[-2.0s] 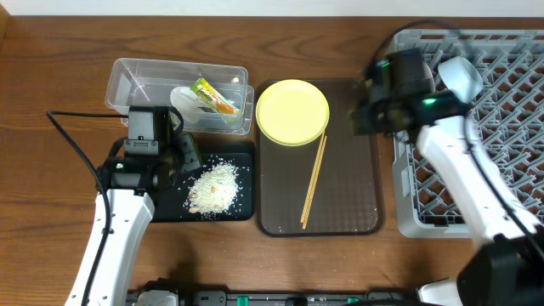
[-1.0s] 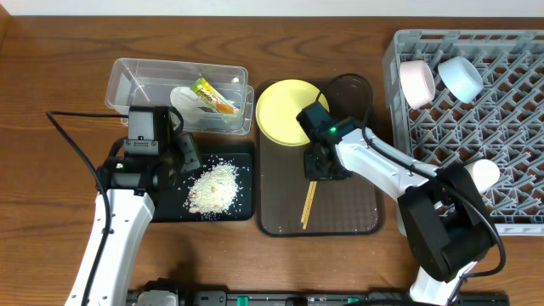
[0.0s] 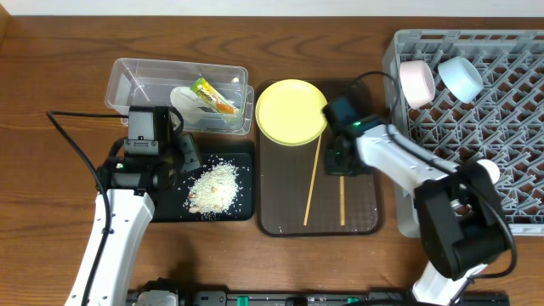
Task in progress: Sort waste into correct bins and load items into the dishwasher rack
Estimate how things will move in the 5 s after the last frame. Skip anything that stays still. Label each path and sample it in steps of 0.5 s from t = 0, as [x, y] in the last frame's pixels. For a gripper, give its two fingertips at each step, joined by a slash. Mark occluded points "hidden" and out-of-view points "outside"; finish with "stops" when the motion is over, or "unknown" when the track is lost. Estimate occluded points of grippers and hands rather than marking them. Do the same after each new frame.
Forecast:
wooden chopstick: [342, 175] [385, 150] [422, 157] [419, 158] [418, 160] stops
wooden chopstick: [314, 179] [314, 179] [314, 179] [314, 179] [314, 179] [314, 179] [314, 179] [331, 177] [384, 137] [412, 153] [416, 163]
robot's right gripper: [342, 169]/[342, 169] [385, 136]/[385, 136] [424, 143]/[424, 143] [418, 139]/[427, 140] [413, 127]/[430, 127] [343, 123]/[361, 119] [308, 171]/[323, 170] [327, 177]/[327, 177] [384, 134]/[384, 134] [426, 141]/[426, 141] [415, 140]/[429, 140]

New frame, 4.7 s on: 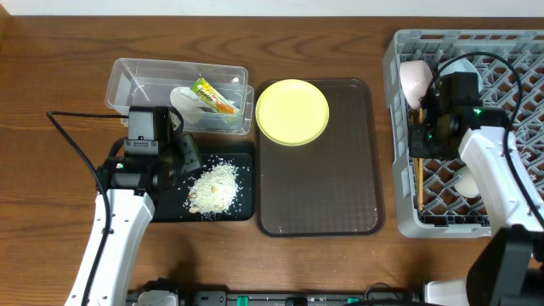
yellow plate: [292, 112] [292, 112] [292, 112] [300, 112] [322, 113] [433, 100] [445, 108] [449, 119] [452, 128] stops
robot's left gripper: [175, 154]/[196, 148] [175, 154]/[196, 148] [175, 154]/[196, 148] [175, 154]/[196, 148] [175, 154]/[196, 148] [175, 153]/[196, 148] [175, 153]/[196, 147] [174, 154]/[197, 147] [169, 149]/[202, 141] [166, 175]/[203, 168] [140, 187]/[186, 182]
robot's right gripper: [421, 146]/[422, 146] [412, 114]/[430, 114] [340, 102]/[359, 99] [317, 122]/[328, 123] [358, 111]/[358, 111] [484, 90]/[484, 90] [508, 114]/[508, 114] [466, 110]/[482, 111] [458, 93]/[498, 101] [418, 116]/[462, 121] [433, 151]/[484, 156]

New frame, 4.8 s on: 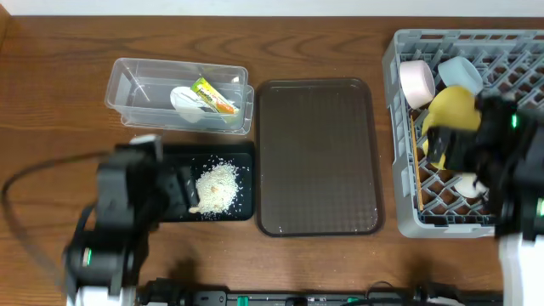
robot's left gripper: [152, 178]/[193, 172] [135, 191]/[182, 185] [135, 194]/[183, 188] [136, 194]/[183, 189] [136, 195]/[184, 189] [136, 195]/[184, 189] [136, 195]/[184, 189] [137, 196]/[183, 189] [137, 175]/[182, 171] stops
robot's right gripper: [431, 130]/[480, 135] [437, 177]/[490, 185] [426, 208]/[476, 216] [426, 174]/[479, 177] [413, 170]/[463, 170] [409, 174]/[457, 173] stops

